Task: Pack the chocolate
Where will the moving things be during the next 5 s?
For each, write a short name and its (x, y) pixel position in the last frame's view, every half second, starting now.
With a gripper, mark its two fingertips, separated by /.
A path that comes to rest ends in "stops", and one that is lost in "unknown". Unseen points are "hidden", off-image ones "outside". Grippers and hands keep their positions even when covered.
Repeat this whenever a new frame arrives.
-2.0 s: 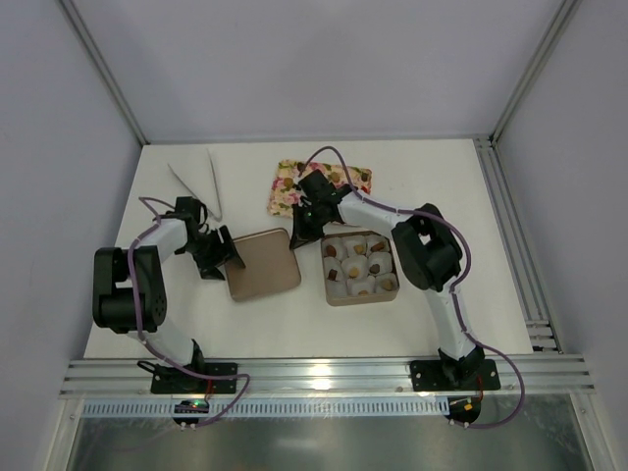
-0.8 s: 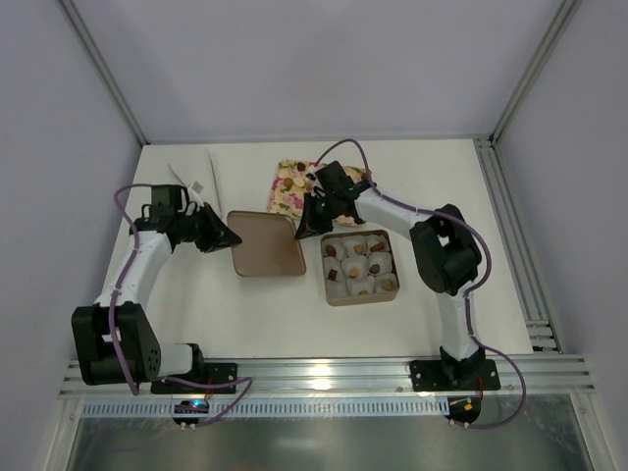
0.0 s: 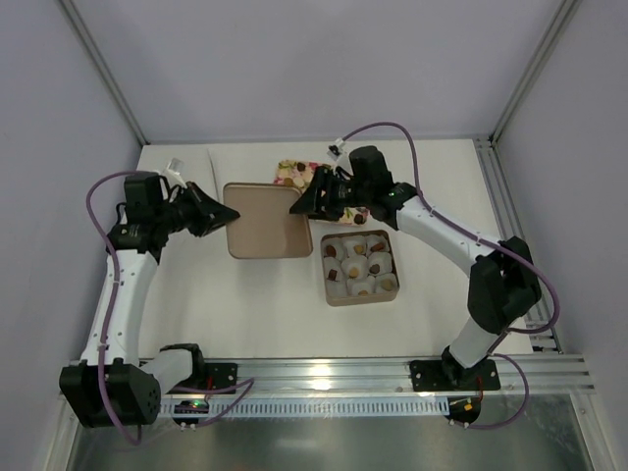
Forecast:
brown square tin lid: (268, 221) (277, 207) (303, 201) (326, 200) (333, 195) (334, 196) (338, 191) (344, 190) (357, 206) (371, 241) (369, 245)
robot's left gripper: (238, 215)/(238, 214) (243, 207)/(244, 206) (248, 219)/(256, 209) (266, 202)/(295, 212) (315, 236)/(334, 264) (319, 214)/(335, 237) (337, 220)/(337, 221) (346, 217)/(347, 218) (357, 224)/(359, 225) (358, 246)/(359, 246) (354, 241)/(355, 240)
robot's right gripper: (290, 212)/(302, 217) (288, 213)/(294, 218) (303, 214)/(304, 215) (341, 206)/(342, 207) (347, 200)/(348, 202) (349, 201)/(350, 203) (351, 199)/(352, 201) (364, 178)/(380, 198) (418, 165)/(438, 185) (414, 209)/(437, 229) (404, 221)/(427, 238)

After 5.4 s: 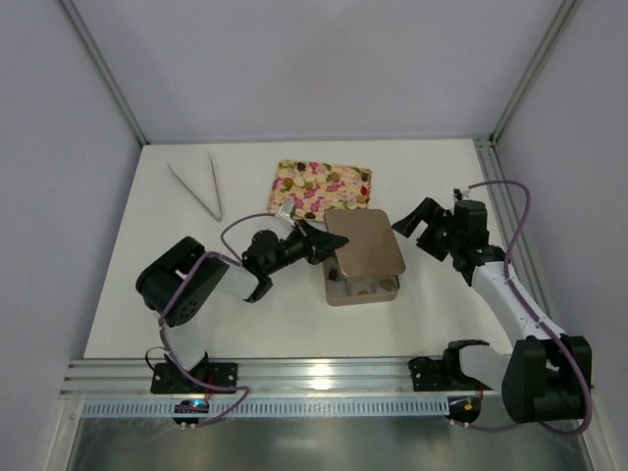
brown square tin lid: (364, 243) (363, 252) (363, 257) (365, 254) (367, 251) (367, 254) (367, 256) (366, 257) (363, 260) (360, 263) (360, 263)
robot's left gripper: (347, 239)/(347, 239) (344, 246)/(344, 246) (344, 251)/(344, 250) (344, 250)/(344, 249) (347, 245)/(347, 244) (348, 248)/(348, 247) (348, 250)/(348, 249) (347, 251)/(348, 250) (345, 256)/(345, 253) (336, 263)/(338, 256) (329, 264)/(330, 257)
robot's right gripper: (394, 226)/(417, 243) (384, 228)/(407, 244) (379, 231)/(401, 246) (377, 233)/(400, 248) (377, 233)/(400, 248) (377, 233)/(400, 248) (376, 237)/(399, 252) (373, 242)/(395, 257) stops

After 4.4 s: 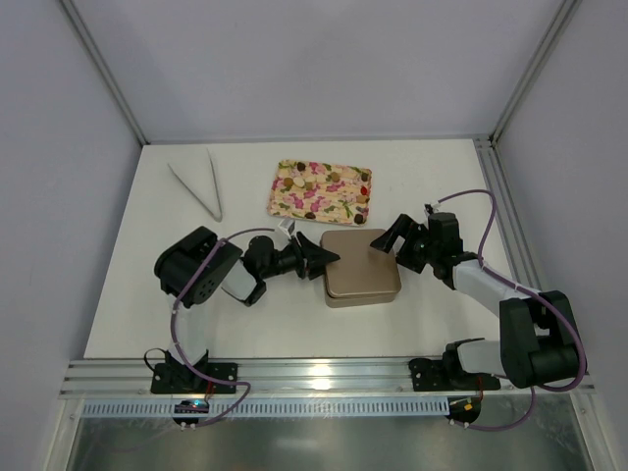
robot's left gripper: (337, 263)/(338, 256) (329, 264)/(330, 257) (324, 266)/(326, 258) (320, 268)/(321, 261) (318, 271)/(320, 260) (322, 272)/(324, 260) (323, 274)/(327, 264) (320, 277)/(328, 269) (321, 276)/(327, 270) (319, 275)/(327, 270) (314, 272)/(324, 266)
robot's right gripper: (372, 244)/(394, 258) (372, 244)/(394, 258) (373, 245)/(395, 259) (373, 246)/(396, 260) (370, 246)/(395, 258) (366, 245)/(393, 254) (364, 249)/(393, 257) (358, 251)/(389, 255) (356, 250)/(387, 253) (357, 250)/(386, 253) (363, 260)/(385, 263)

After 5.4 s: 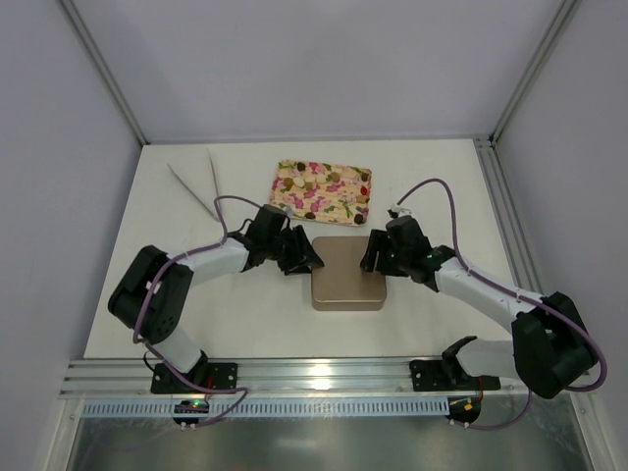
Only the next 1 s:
robot's left gripper: (311, 271)/(322, 265) (296, 263)/(314, 257) (270, 238)/(293, 237)
robot's right gripper: (362, 264)/(384, 267) (368, 244)/(397, 251) (392, 217)/(425, 224)

